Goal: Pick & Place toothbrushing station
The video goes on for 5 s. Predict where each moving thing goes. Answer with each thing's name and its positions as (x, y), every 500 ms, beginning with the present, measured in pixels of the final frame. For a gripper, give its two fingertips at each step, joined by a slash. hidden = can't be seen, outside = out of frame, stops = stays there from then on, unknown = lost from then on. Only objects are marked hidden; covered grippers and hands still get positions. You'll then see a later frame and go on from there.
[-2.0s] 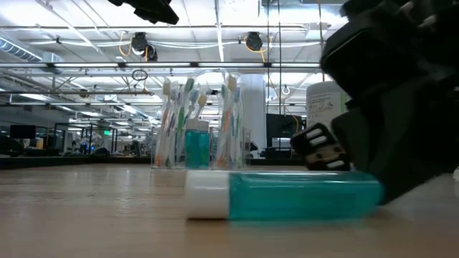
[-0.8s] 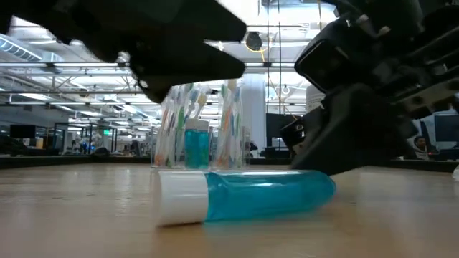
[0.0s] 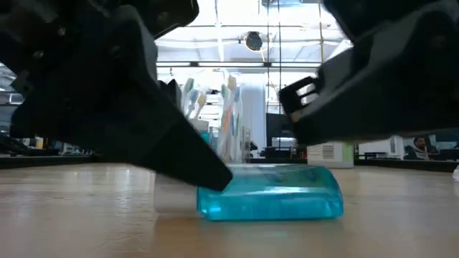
blue mouthwash bottle with white cap: (248, 192) (230, 186) (232, 183) (215, 150) (198, 117) (181, 85) (192, 94) (199, 109) (203, 128) (206, 143) (206, 143)
robot's left gripper: (224, 176)/(223, 180) (211, 200)/(204, 213) (204, 205)/(200, 213) (155, 112)/(146, 115) (176, 60)/(168, 70) (186, 74)/(176, 79) (203, 79)/(193, 82) (209, 101)/(200, 102) (214, 115)/(202, 119) (225, 110)/(207, 119) (220, 56)/(209, 70)
robot's right gripper: (314, 131)/(314, 131) (246, 184)/(246, 184) (247, 187)/(247, 187) (243, 186)/(243, 186) (226, 183)/(226, 183) (220, 179)/(220, 179) (222, 168)/(222, 168) (222, 169)/(222, 169) (221, 167)/(221, 167) (222, 168)/(222, 168) (222, 171)/(222, 171)

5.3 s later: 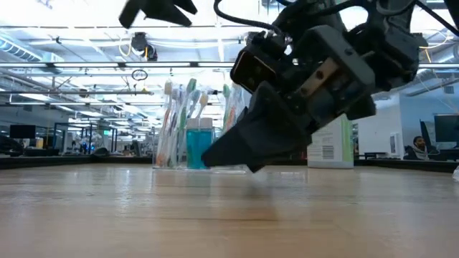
wrapped green and white toothbrush: (457, 174) (457, 174) (457, 174) (457, 174) (458, 175) (449, 176) (394, 160) (336, 139) (279, 119) (234, 103) (235, 110)
robot's left gripper: (199, 16)/(193, 28) (170, 12)/(169, 15) (162, 23)/(159, 25) stops
robot's right gripper: (206, 159)/(206, 159) (265, 89)/(264, 94) (440, 141)/(445, 147) outside outside outside (375, 163)/(375, 163) (261, 85)/(261, 85) (231, 26)/(231, 26) (225, 72)/(225, 72) (230, 85)/(230, 85)

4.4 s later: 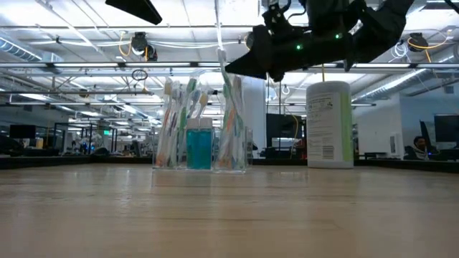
wrapped green and white toothbrush: (234, 102) (235, 109) (236, 116) (238, 121) stops
robot's left gripper: (162, 22)/(160, 24) (162, 23)/(159, 24) (162, 23)/(159, 24) (162, 23)/(159, 24) (156, 13)/(153, 13) outside outside (98, 19)/(89, 13) (91, 16)/(79, 11) (96, 23)/(82, 18) (112, 50)/(103, 46)
robot's right gripper: (226, 66)/(226, 66) (231, 86)/(231, 86) (237, 105)/(237, 105) (239, 111)/(239, 111) (243, 87)/(247, 88) (271, 28)/(272, 34) outside/(307, 10) (351, 24)/(343, 33) (364, 51)/(355, 58) (365, 56)/(356, 61) (365, 56)/(356, 62)

